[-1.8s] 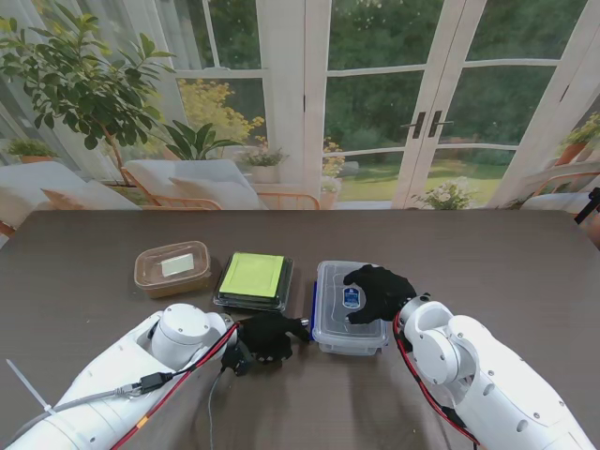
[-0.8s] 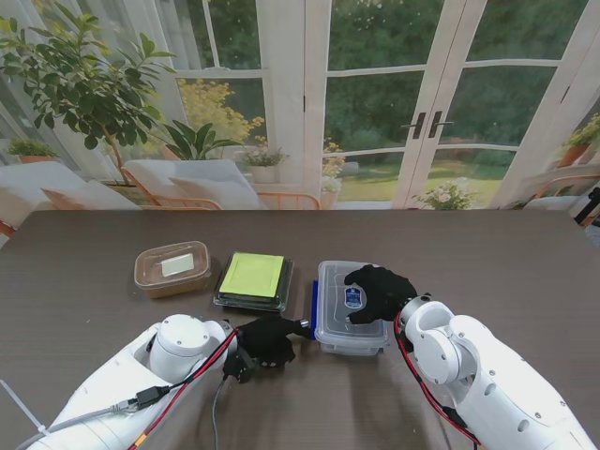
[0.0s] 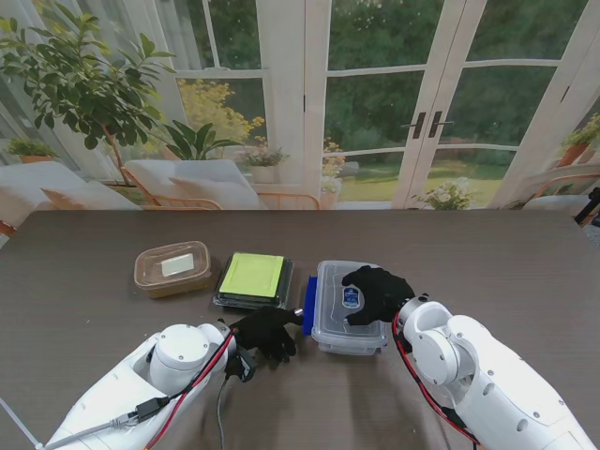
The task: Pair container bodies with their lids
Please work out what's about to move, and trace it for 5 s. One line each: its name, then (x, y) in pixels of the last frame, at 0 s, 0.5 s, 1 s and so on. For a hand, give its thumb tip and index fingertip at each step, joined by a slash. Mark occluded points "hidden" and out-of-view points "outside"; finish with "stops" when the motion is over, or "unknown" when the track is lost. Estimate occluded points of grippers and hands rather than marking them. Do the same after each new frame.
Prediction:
left hand: (302, 312)/(304, 323) (303, 306)/(305, 315) (304, 300)/(307, 309) (306, 294)/(309, 302) (308, 289)/(311, 297) (309, 285)/(312, 293) (311, 282)/(313, 290) (314, 280)/(316, 287) (318, 277)/(320, 283) (322, 274)/(324, 278) (325, 271)/(329, 277)

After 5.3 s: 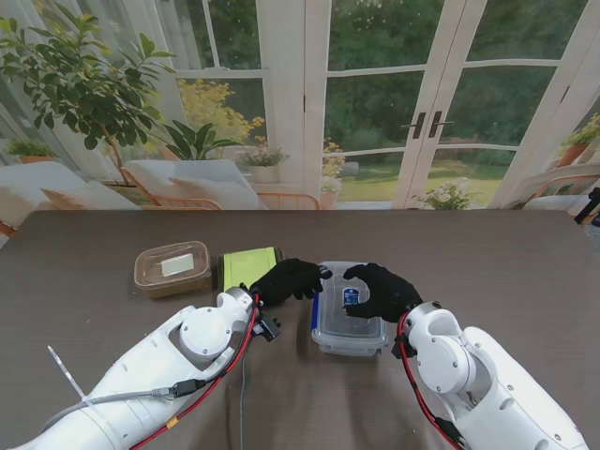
clear container with blue latches: (350, 308) (350, 308) (350, 308) (350, 308) (340, 308) (330, 308) (322, 308) stops
left hand: (326, 269)/(331, 276) (328, 276)/(331, 276) (330, 284)/(332, 277) (332, 292)/(332, 278) (330, 294)/(331, 278) (327, 296)/(330, 278) (322, 299)/(326, 278) (319, 306)/(327, 279) (318, 312)/(330, 280) (320, 317)/(334, 282) (321, 321)/(334, 285)
right hand: (343, 308)/(344, 277) (353, 312)/(357, 285) (362, 315)/(371, 293) (372, 319)/(385, 302) (364, 323)/(377, 306) (354, 328)/(368, 311) (344, 334)/(358, 317) (342, 334)/(355, 316) (348, 324)/(360, 309) (355, 314)/(367, 305) (354, 315)/(366, 309)

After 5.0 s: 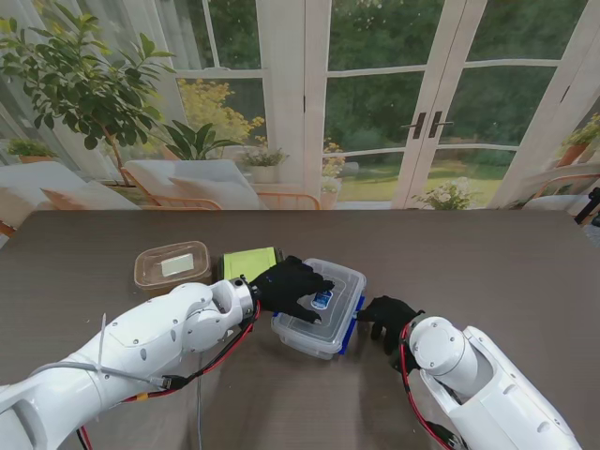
right hand: (353, 315)/(366, 309) (353, 316)/(357, 321) (351, 310)/(355, 321) (353, 308)/(355, 324) (350, 313)/(354, 328) (350, 313)/(352, 331) (352, 311)/(349, 334) (354, 309)/(353, 326) (357, 303)/(362, 309) (360, 292)/(365, 295) (359, 286)/(363, 294)

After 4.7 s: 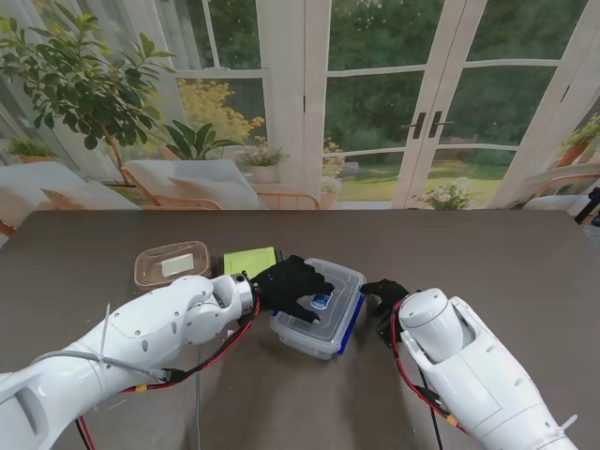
right hand: (360, 288)/(365, 292) (359, 284)/(363, 295) (361, 282)/(364, 296) (365, 278)/(367, 296) (366, 274)/(367, 292) (363, 271)/(366, 288) (360, 271)/(365, 287) (358, 273)/(365, 288) stops

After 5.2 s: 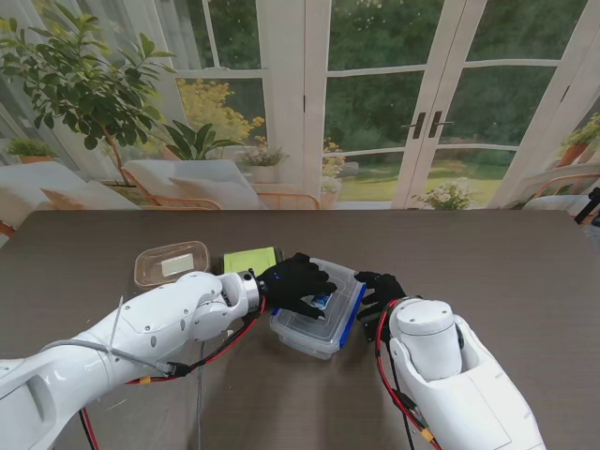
left hand: (324, 318)/(337, 288) (325, 317)/(337, 287) (326, 317)/(337, 287) (326, 317)/(337, 287) (326, 316)/(337, 286) (326, 315)/(337, 286) (319, 304)/(328, 275) (300, 284)/(303, 257) (281, 284)/(281, 260) (274, 288)/(273, 267) (272, 291)/(271, 270)
right hand: (354, 276)/(365, 286) (352, 276)/(362, 285) (350, 277)/(359, 285) (348, 276)/(357, 284) (346, 274)/(356, 283) (344, 272)/(354, 279) (338, 280)/(346, 276) (323, 304)/(330, 287) (311, 322)/(314, 294) (302, 341)/(301, 302) (303, 343)/(300, 302)

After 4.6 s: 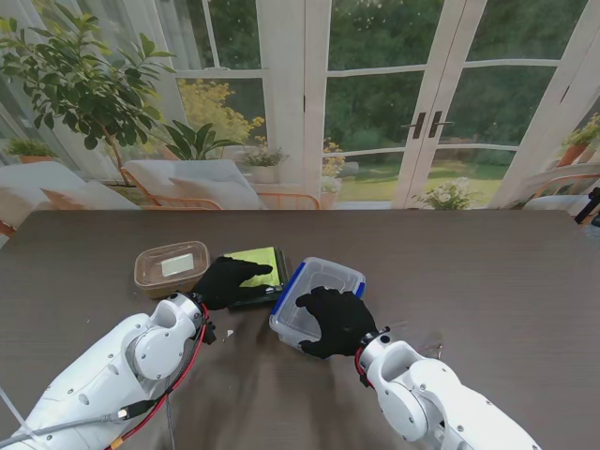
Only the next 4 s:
clear container with blue latches: (317, 307) (318, 306) (320, 304) (326, 297) (335, 288) (343, 283) stops
left hand: (273, 290)/(272, 269) (271, 291)/(270, 271) (270, 292)/(269, 272) (268, 292)/(268, 272) (266, 291)/(265, 271) (262, 288)/(261, 268) (253, 284)/(252, 264) (247, 283)/(246, 259) (242, 283)/(239, 257)
right hand: (299, 345)/(297, 304) (304, 343)/(300, 301) (309, 341)/(304, 299) (316, 333)/(312, 291) (324, 321)/(322, 280) (334, 308)/(332, 269) (335, 287)/(336, 248) (335, 288)/(335, 254) (346, 295)/(345, 266)

